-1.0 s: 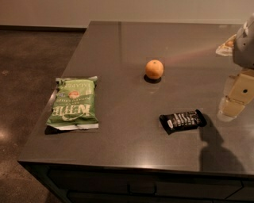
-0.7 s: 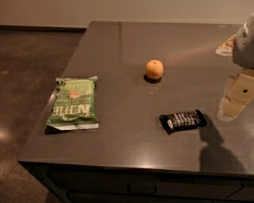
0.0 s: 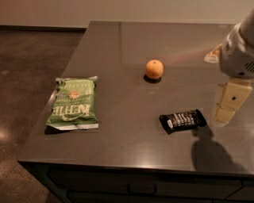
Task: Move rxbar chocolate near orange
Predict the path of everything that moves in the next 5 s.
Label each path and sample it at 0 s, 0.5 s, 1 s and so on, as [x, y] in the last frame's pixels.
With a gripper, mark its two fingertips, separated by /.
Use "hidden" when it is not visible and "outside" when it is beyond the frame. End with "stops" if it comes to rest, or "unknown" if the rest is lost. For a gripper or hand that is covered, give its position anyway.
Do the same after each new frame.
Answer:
black rxbar chocolate bar: [183, 121] [183, 121] [183, 121] [183, 121] [183, 121] [182, 120] [181, 118] [176, 108] [172, 92] [174, 86] [175, 84]
robot gripper: [219, 124]/[206, 60] [210, 133]/[194, 72] [202, 142]/[181, 84] [197, 142]/[178, 91] [191, 134]/[180, 104] [187, 127]/[183, 113] [185, 123]/[182, 111] [179, 109]/[177, 101] [174, 90]/[173, 84] [176, 84]/[175, 79] [177, 83]/[176, 77]

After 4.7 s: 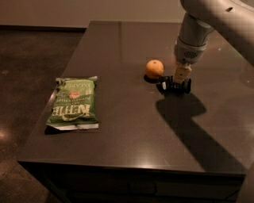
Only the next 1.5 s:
robot gripper: [177, 83]/[176, 77] [177, 83]/[176, 77] [177, 90]/[175, 73] [177, 96]/[174, 68]

